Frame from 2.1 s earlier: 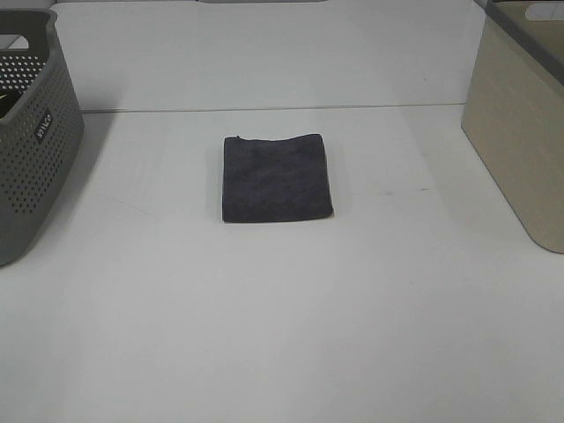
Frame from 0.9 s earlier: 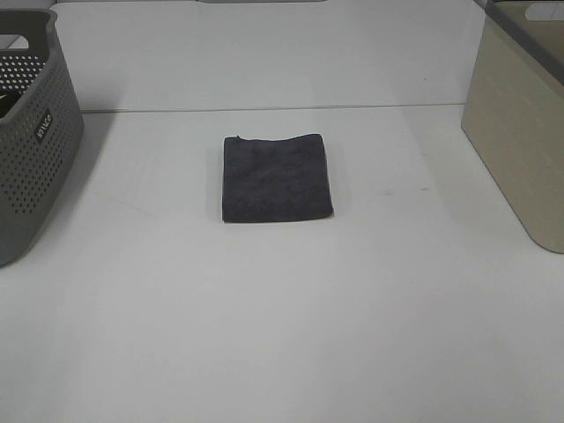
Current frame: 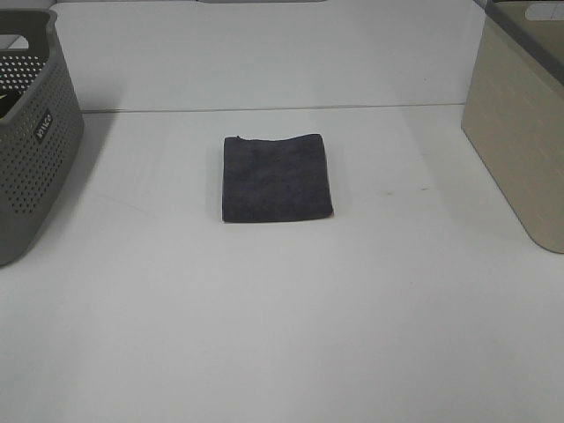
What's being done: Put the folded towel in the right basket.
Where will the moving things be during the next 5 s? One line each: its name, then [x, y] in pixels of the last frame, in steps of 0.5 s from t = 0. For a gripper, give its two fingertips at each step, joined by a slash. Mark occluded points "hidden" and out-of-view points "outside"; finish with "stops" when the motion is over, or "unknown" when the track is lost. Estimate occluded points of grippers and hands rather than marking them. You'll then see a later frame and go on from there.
black robot gripper: outside outside outside outside outside [534, 52]/[555, 52] [373, 98]/[430, 98] [318, 129]/[366, 135] [310, 152]/[346, 155] [302, 175]/[326, 174] [302, 174]/[320, 170]

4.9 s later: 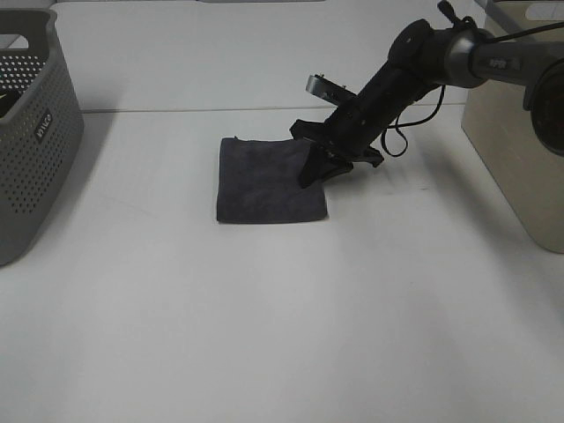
dark grey folded towel: [271, 181] [327, 119] [422, 28] [520, 3] hidden hidden hidden hidden hidden hidden hidden
black robot gripper: [302, 186]/[321, 182] [303, 140]/[319, 137] outside outside outside [507, 26]/[562, 22] outside [534, 36]/[562, 35] outside outside outside

